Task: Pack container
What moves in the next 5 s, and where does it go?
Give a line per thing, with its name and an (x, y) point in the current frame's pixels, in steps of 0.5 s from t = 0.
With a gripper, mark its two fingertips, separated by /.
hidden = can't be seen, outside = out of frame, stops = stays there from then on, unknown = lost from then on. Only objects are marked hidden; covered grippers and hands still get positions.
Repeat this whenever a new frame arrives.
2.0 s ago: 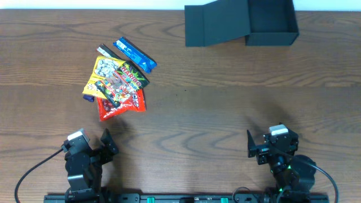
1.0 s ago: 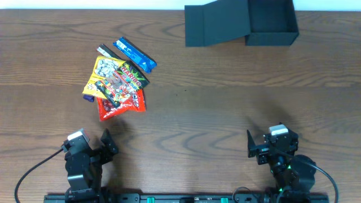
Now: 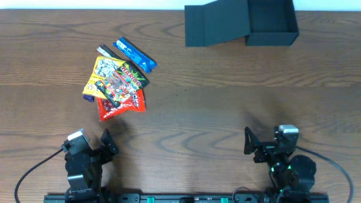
dark box with hinged lid: (244, 23) (244, 23) (244, 23) (244, 23) (244, 23) (240, 29) (234, 38) (230, 45) (230, 45) (233, 46) (236, 54)
colourful Haribo bag: (122, 84) (122, 84) (125, 84) (129, 84) (133, 84) (135, 84) stops
robot's right gripper: (247, 129)/(274, 128) (250, 123)/(270, 125) (252, 104)/(278, 104) (259, 43)/(289, 43) (262, 3)/(287, 2) (257, 25)/(278, 23) (249, 52)/(269, 49) (235, 55)/(254, 51) (241, 56)/(257, 46) (242, 69)/(254, 60) (235, 78)/(237, 77)

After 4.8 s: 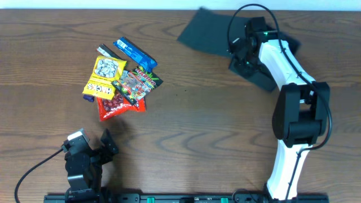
dark box with hinged lid: (241, 48) (227, 64) (211, 65) (200, 67) (196, 68) stops
robot's left gripper: (81, 140)/(106, 130) (81, 140)/(106, 130) (81, 140)/(106, 130) (81, 140)/(106, 130) (81, 140)/(106, 130) (81, 140)/(106, 130) (81, 140)/(106, 130) (88, 138)/(111, 128) (100, 126)/(117, 119) (98, 108)/(119, 100) (116, 99)/(133, 91)
robot's right gripper: (244, 73)/(247, 70) (210, 85)/(211, 84) (181, 82)/(181, 82) (174, 79)/(174, 79) (156, 89)/(181, 89) (161, 60)/(191, 49) (177, 68)/(206, 53) (181, 75)/(211, 61) (182, 76)/(211, 61) (193, 44)/(224, 32) (210, 37)/(241, 26)

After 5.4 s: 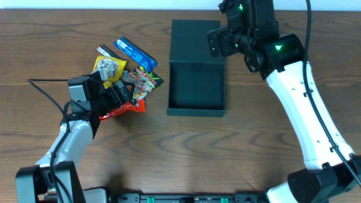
colourful Haribo bag: (138, 85) (139, 85) (145, 81) (150, 73) (155, 56) (185, 71) (193, 86) (192, 88) (191, 89) stops
long blue biscuit pack: (135, 55) (135, 55) (136, 52) (138, 50) (139, 47) stops
robot's left gripper: (115, 92)/(133, 84) (117, 86)/(133, 77) (125, 81)/(139, 73) (136, 66)/(137, 66) (137, 41)/(137, 41) (176, 69)/(177, 68) (191, 75)/(192, 75) (183, 79)/(202, 63) (145, 48)/(172, 40) (117, 15)/(144, 17) (128, 26)/(152, 31)
robot's right gripper: (209, 37)/(240, 25) (209, 37)/(240, 25) (209, 34)/(240, 22) (208, 33)/(240, 21) (213, 31)/(245, 21) (255, 21)/(288, 24) (264, 20)/(297, 25) (262, 20)/(295, 26) (249, 29)/(280, 31) (246, 31)/(277, 32) (246, 35)/(276, 36)

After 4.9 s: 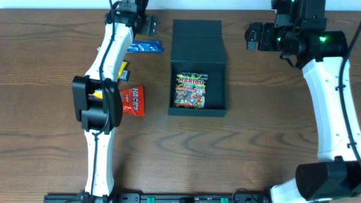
long blue biscuit pack: (139, 47) (139, 47) (139, 47) (139, 47) (140, 56) (141, 60) stops
thin dark green snack bar: (113, 58) (113, 58) (113, 58) (113, 58) (108, 62) stops
robot's left gripper: (127, 19)/(151, 25) (127, 37)/(150, 41) (128, 34)/(151, 34) (128, 33)/(151, 30) (130, 47)/(152, 45) (138, 43)/(161, 42) (138, 57)/(154, 42) (143, 66)/(153, 48) (145, 69)/(154, 51) (148, 70)/(154, 58) (149, 65)/(154, 57)

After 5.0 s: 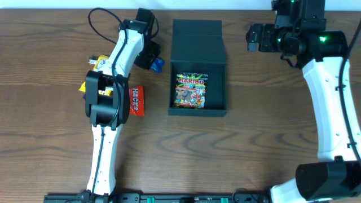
long blue biscuit pack: (143, 60) (153, 41) (205, 58) (213, 76) (213, 82) (213, 87) stops
robot's left gripper: (149, 65)/(154, 57) (150, 35)/(158, 30) (197, 69)/(208, 69) (209, 90)/(219, 91) (212, 98)/(222, 99) (212, 95)/(227, 96) (208, 87)/(223, 88) (147, 46)/(164, 41) (94, 34)/(112, 30) (82, 44)/(96, 40) (47, 65)/(62, 59)
robot's right gripper: (247, 36)/(278, 37) (261, 34)/(292, 37) (289, 34)/(320, 42) (292, 35)/(323, 44) stops

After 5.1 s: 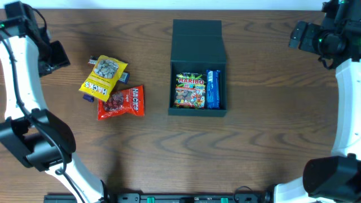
yellow Hacks candy bag: (103, 77) (103, 77) (103, 77) (103, 77) (104, 77) (112, 62) (153, 50) (195, 69) (194, 79) (193, 83) (192, 86)
robot's left gripper: (52, 69)/(67, 63) (81, 67)/(106, 67) (94, 73)/(118, 75) (96, 73)/(114, 76) (104, 75)/(107, 75) (103, 60)/(106, 60) (163, 42)/(165, 41) (196, 72)/(199, 71) (192, 77)/(195, 76) (185, 79)/(201, 75) (142, 59)/(157, 54)
robot's right gripper: (292, 34)/(324, 42) (292, 34)/(324, 42) (292, 34)/(324, 42) (292, 34)/(324, 42) (292, 34)/(324, 42) (292, 34)/(324, 42) (292, 36)/(323, 44) (291, 38)/(322, 46) (291, 38)/(322, 46) (291, 38)/(322, 47) (267, 54)/(267, 54)

